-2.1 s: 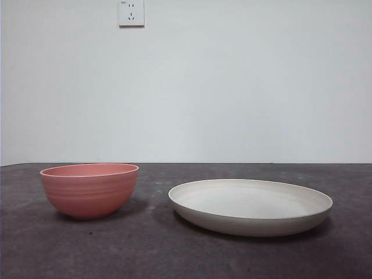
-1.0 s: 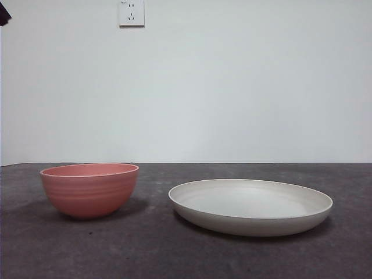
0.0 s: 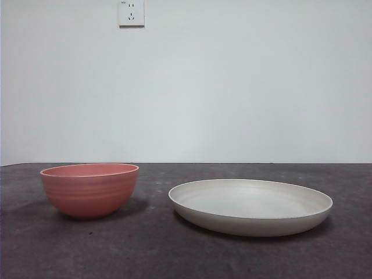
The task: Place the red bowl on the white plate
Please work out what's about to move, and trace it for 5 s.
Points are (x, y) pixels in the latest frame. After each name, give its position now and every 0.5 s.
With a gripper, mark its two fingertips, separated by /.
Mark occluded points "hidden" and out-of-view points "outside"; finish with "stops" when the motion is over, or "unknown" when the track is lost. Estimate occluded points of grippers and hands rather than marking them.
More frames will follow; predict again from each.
red bowl: (90, 191) (90, 191) (90, 191) (90, 191) (90, 191) (90, 191) (85, 190) (137, 118) (207, 136) (241, 179) (244, 188)
left gripper: outside (26, 18)/(0, 45) (39, 110)/(0, 131) (63, 160)/(9, 176) (71, 173)/(26, 183) (59, 180)/(43, 182) (51, 180)/(42, 180) (104, 106)/(95, 107) (171, 123)/(164, 124) (205, 163)/(197, 163) (219, 172)/(195, 173)

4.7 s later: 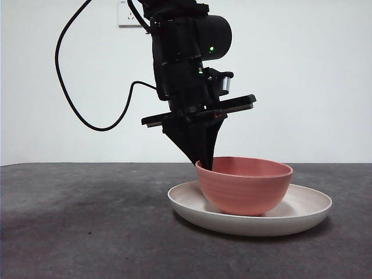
left gripper: (209, 172)/(201, 171) (228, 170)/(189, 172) (221, 76)/(176, 88) outside outside outside outside outside outside outside outside
right gripper: outside outside outside outside outside outside outside (358, 51)/(371, 88) (336, 90)/(365, 128) (307, 147)/(349, 181) (299, 183)/(330, 203)

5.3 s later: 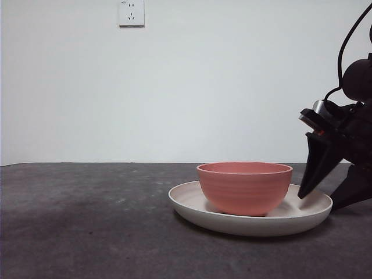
red bowl: (245, 189) (247, 188) (203, 158) (162, 176) (163, 189) (163, 192) stops
white plate: (251, 208) (252, 206) (205, 174) (163, 195) (165, 207) stops
right gripper: (300, 198)/(328, 209) (310, 203)/(322, 204) (267, 170)/(280, 169) (229, 181)/(247, 182) (225, 171)/(253, 183) (245, 76)/(295, 105) (296, 11)/(346, 39) outside outside outside outside

